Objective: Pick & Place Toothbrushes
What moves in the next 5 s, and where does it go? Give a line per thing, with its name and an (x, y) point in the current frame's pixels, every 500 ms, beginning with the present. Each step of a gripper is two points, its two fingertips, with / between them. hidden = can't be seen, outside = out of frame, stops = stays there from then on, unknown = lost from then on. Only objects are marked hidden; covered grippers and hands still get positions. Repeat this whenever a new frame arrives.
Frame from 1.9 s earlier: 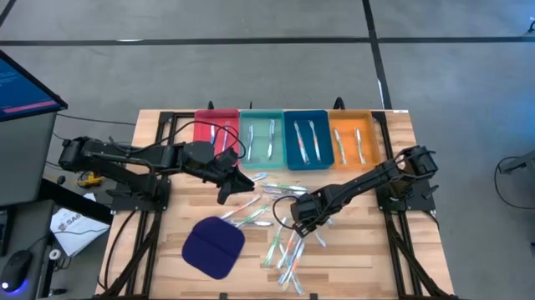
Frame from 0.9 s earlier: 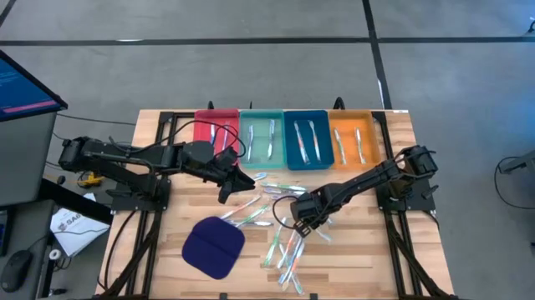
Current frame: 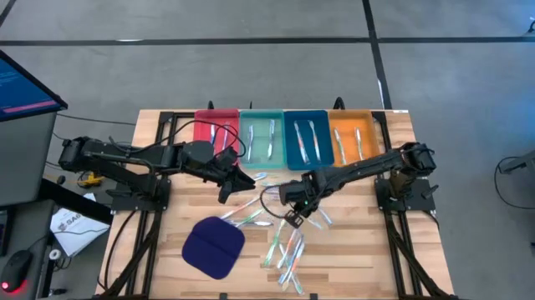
pale blue wrapped toothbrush: (306, 217) (316, 163) (337, 148) (352, 141) (354, 146) stops
robot's left gripper: (255, 184)/(255, 188) (255, 184)/(255, 188) (255, 184)/(255, 188) (255, 186)/(255, 190) (255, 186)/(255, 189) (255, 186)/(255, 189) (255, 185)/(255, 189) (255, 184)/(255, 188) (255, 184)/(255, 188) (252, 188)/(252, 192) (245, 196)/(246, 200)
robot's right gripper: (301, 213)/(301, 213) (312, 158)/(312, 158) (344, 120)/(344, 120) (351, 141)/(351, 141) (353, 144)/(353, 144) (352, 144)/(352, 144) (350, 144)/(354, 144) (346, 141)/(354, 140) (329, 126)/(338, 124) (308, 132)/(316, 128) (292, 156)/(298, 150)

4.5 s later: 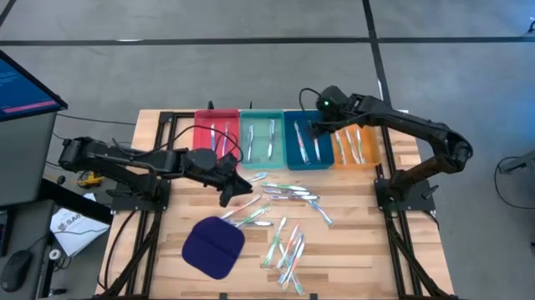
orange wrapped toothbrush: (241, 208) (241, 208) (241, 208) (241, 208) (241, 208) (241, 207) (238, 203) (253, 178) (250, 165) (242, 157) (240, 154)
robot's left gripper: (252, 188)/(252, 192) (245, 196)/(246, 200) (236, 204)/(237, 209) (241, 206)/(243, 211) (236, 207)/(238, 212) (229, 206)/(234, 213) (229, 209)/(229, 210) (253, 186)/(253, 186) (259, 172)/(259, 172) (243, 161)/(243, 161) (242, 160)/(242, 160)
robot's right gripper: (308, 132)/(316, 128) (292, 156)/(298, 150) (291, 179)/(295, 173) (301, 209)/(302, 200) (315, 235)/(315, 225) (315, 231)/(315, 221) (317, 235)/(317, 226) (305, 223)/(306, 216) (283, 184)/(283, 179) (267, 141)/(266, 141) (245, 157)/(246, 152)

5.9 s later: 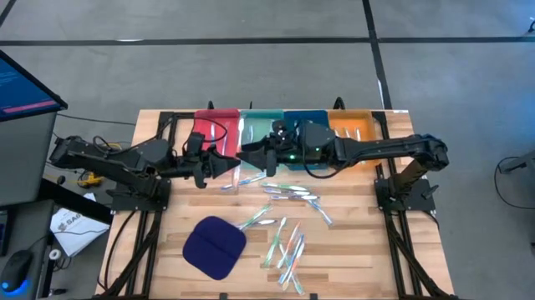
orange wrapped toothbrush: (239, 153) (240, 153) (240, 153) (243, 150) (261, 135) (280, 120) (301, 124) (309, 133) (313, 139) (315, 143) (316, 144)
robot's left gripper: (241, 161)/(241, 161) (242, 161)/(242, 161) (242, 160)/(242, 160) (242, 159)/(242, 162) (240, 153)/(237, 161) (241, 155)/(239, 162) (250, 145)/(252, 149) (250, 132)/(253, 134) stops
robot's right gripper: (236, 154)/(239, 147) (235, 153)/(238, 147) (236, 151)/(237, 149) (236, 150)/(237, 150) (241, 144)/(241, 144) (274, 116)/(275, 116) (300, 120)/(301, 120) (305, 130)/(305, 130) (309, 133)/(310, 133) (314, 143)/(314, 143) (313, 144)/(313, 144)

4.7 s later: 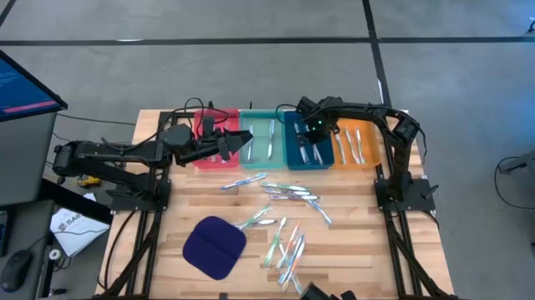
robot's left gripper: (250, 132)/(253, 135) (251, 133)/(253, 136) (250, 133)/(253, 136) (250, 133)/(253, 136) (250, 133)/(253, 136) (250, 133)/(253, 136) (252, 144)/(255, 151) (243, 169)/(245, 179) (236, 187)/(236, 199) (238, 196)/(237, 208) (242, 197)/(242, 209)
robot's right gripper: (312, 144)/(312, 144) (312, 139)/(313, 139) (320, 134)/(321, 134) (323, 136)/(324, 136) (321, 136)/(326, 135) (316, 128)/(323, 125) (291, 130)/(297, 126) (281, 159)/(286, 153) (263, 167)/(266, 160) (248, 176)/(248, 168) (261, 198)/(264, 192)

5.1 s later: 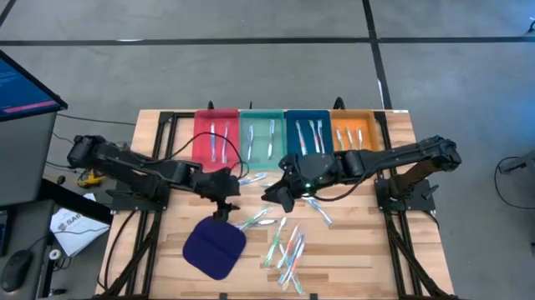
blue wrapped toothbrush: (244, 181) (244, 181) (244, 181) (244, 181) (244, 181) (244, 181) (244, 183) (244, 184) (245, 185) (244, 182) (247, 167)
red plastic bin: (216, 138) (216, 138) (216, 138) (216, 138) (216, 138) (216, 138) (214, 137) (212, 138) (212, 146) stops
robot's left gripper: (240, 196)/(240, 208) (243, 188)/(245, 199) (244, 178)/(247, 189) (237, 178)/(239, 189) (235, 177)/(239, 187) (235, 175)/(238, 185) (236, 180)/(238, 189) (237, 190)/(237, 191) (236, 190)/(237, 191) (239, 185)/(239, 186) (239, 175)/(239, 175)
robot's right gripper: (262, 198)/(265, 192) (255, 192)/(258, 186) (254, 191)/(257, 185) (254, 191)/(256, 185) (254, 189)/(256, 183) (253, 186)/(256, 181) (253, 183)/(255, 178) (253, 183)/(255, 178) (253, 183)/(255, 178) (253, 183)/(255, 178) (250, 178)/(252, 173)

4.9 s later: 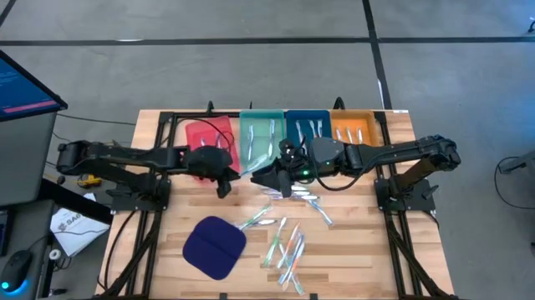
blue wrapped toothbrush: (248, 170) (238, 150) (225, 137) (215, 136) (216, 137) (234, 142) (239, 141) stops
robot's left gripper: (239, 176)/(240, 177) (235, 159)/(236, 160) (226, 148)/(225, 148) (215, 149)/(214, 149) (214, 149)/(213, 149) (233, 149)/(232, 148) (239, 148)/(238, 147) stops
robot's right gripper: (251, 180)/(252, 175) (250, 159)/(248, 154) (255, 133)/(252, 130) (253, 132)/(253, 123) (259, 117)/(262, 108) (250, 138)/(249, 131) (243, 146)/(241, 137) (243, 139)/(242, 130) (242, 137)/(240, 129) (237, 135)/(236, 127) (236, 138)/(236, 134)

